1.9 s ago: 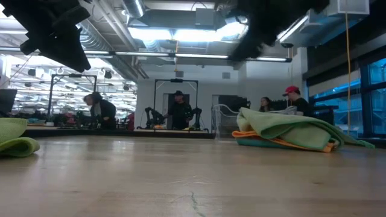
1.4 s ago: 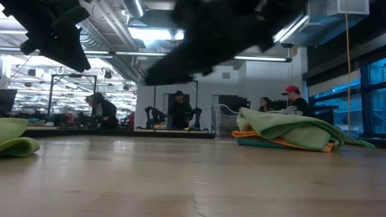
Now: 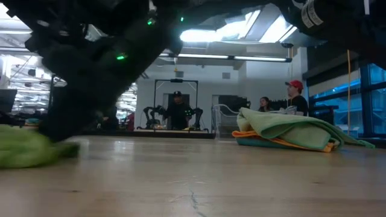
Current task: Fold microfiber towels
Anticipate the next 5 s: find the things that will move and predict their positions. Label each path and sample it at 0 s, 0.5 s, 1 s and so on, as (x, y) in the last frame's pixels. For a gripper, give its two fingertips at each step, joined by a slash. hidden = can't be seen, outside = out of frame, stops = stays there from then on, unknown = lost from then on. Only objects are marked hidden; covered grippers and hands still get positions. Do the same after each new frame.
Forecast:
lime green towel: (24, 148) (113, 145) (205, 146) (214, 146) (214, 146) (214, 146) (216, 147) (218, 147) stops
robot's left gripper: (90, 65)/(95, 64) (90, 65)/(95, 64) (89, 65)/(95, 64) (89, 67)/(94, 65) (91, 66)/(97, 64) (97, 63)/(103, 61) (95, 69)/(101, 67) (95, 69)/(101, 67) (173, 41)/(176, 35) (240, 87)/(244, 83) (238, 101)/(244, 98)
robot's right gripper: (41, 180)/(52, 171) (157, 172)/(154, 170) (234, 148)/(221, 151) (314, 93)/(298, 96) (303, 78)/(295, 85) (224, 95)/(223, 99) (203, 146)/(203, 141) (209, 121)/(209, 118) (292, 59)/(291, 58) (312, 48)/(315, 46) (335, 82)/(339, 78)

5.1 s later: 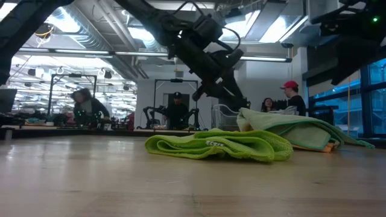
robot's left gripper: (238, 101)/(243, 97) (249, 111)/(255, 106) (243, 114)/(248, 111) (243, 114)/(251, 109) (242, 114)/(252, 108) (241, 115)/(252, 108) (242, 115)/(253, 107) (242, 113)/(254, 106) (242, 114)/(254, 107) (240, 116)/(252, 109) (247, 120)/(259, 112)

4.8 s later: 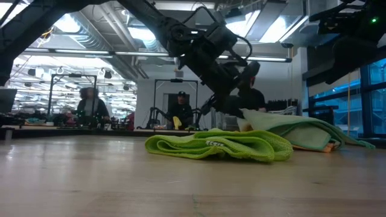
pale mint green towel: (296, 129) (296, 128) (294, 127) (274, 118) (271, 118) (270, 118) (266, 119) (255, 111) (255, 106) (273, 107) (291, 109)
robot's left gripper: (247, 116)/(259, 108) (250, 114)/(259, 109) (263, 103)/(263, 103) (252, 72)/(252, 72) (253, 73)/(253, 73) (253, 67)/(253, 67) (248, 67)/(248, 67) (241, 67)/(241, 67) (225, 58)/(226, 58) (212, 41)/(216, 41) (201, 45)/(205, 47)
robot's right gripper: (330, 83)/(332, 80) (330, 83)/(332, 80) (320, 80)/(323, 80) (322, 80)/(320, 79) (293, 64)/(290, 65) (275, 84)/(266, 82) (268, 92)/(253, 96) (260, 112)/(255, 112) (269, 86)/(269, 86) (275, 47)/(275, 47) (296, 68)/(296, 68)

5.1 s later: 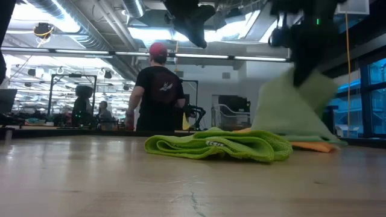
pale mint green towel: (295, 109) (296, 110) (296, 111) (297, 113) (298, 119) (298, 125) (297, 129) stops
robot's left gripper: (201, 46)/(204, 47) (199, 48)/(203, 50) (193, 54)/(196, 56) (191, 55)/(195, 57) (191, 56)/(195, 57) (191, 56)/(195, 57) (191, 56)/(195, 57) (191, 56)/(195, 57) (181, 61)/(184, 62) (173, 70)/(174, 71) (155, 61)/(154, 61)
robot's right gripper: (297, 85)/(297, 86) (298, 104)/(298, 104) (280, 59)/(280, 60) (308, 95)/(307, 96) (297, 106)/(297, 106) (320, 100)/(322, 96) (281, 129)/(287, 128) (278, 115)/(282, 114) (261, 101)/(262, 106) (247, 90)/(244, 96) (244, 93)/(241, 99)

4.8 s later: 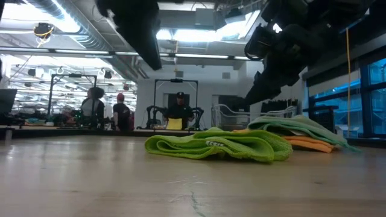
lime green towel: (219, 146) (219, 146) (219, 146) (219, 146) (219, 146) (218, 146) (214, 145) (213, 143) (206, 122) (200, 115) (187, 105)
robot's left gripper: (160, 69)/(159, 69) (148, 55)/(146, 55) (111, 47)/(103, 47) (120, 57)/(115, 55) (125, 57)/(122, 51) (127, 55)/(124, 50) (127, 56)/(124, 50) (127, 57)/(124, 51) (127, 57)/(124, 51) (127, 57)/(124, 51) (126, 63)/(123, 58)
robot's right gripper: (249, 98)/(245, 103) (233, 70)/(227, 80) (223, 6)/(215, 29) (216, 65)/(217, 75) (197, 129)/(204, 124) (201, 139)/(208, 133) (196, 142)/(204, 135) (200, 138)/(201, 137) (177, 93)/(178, 93) (188, 68)/(188, 68) (181, 62)/(181, 62)

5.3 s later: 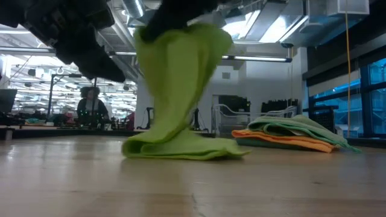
lime green towel: (180, 100) (203, 74) (226, 77) (215, 78) (192, 71) (109, 101) (92, 126) (96, 140) (96, 154) stops
robot's left gripper: (125, 80)/(122, 76) (133, 72)/(131, 67) (139, 61)/(137, 56) (138, 61)/(137, 56) (138, 62)/(136, 57) (137, 64)/(136, 58) (138, 64)/(136, 60) (139, 65)/(138, 61) (141, 65)/(141, 62) (133, 67)/(131, 61) (83, 38)/(61, 30)
robot's right gripper: (146, 41)/(146, 41) outside outside outside outside outside outside (108, 69)/(109, 70) (119, 79)/(131, 88) (212, 44)/(216, 51) (263, 24)/(266, 27)

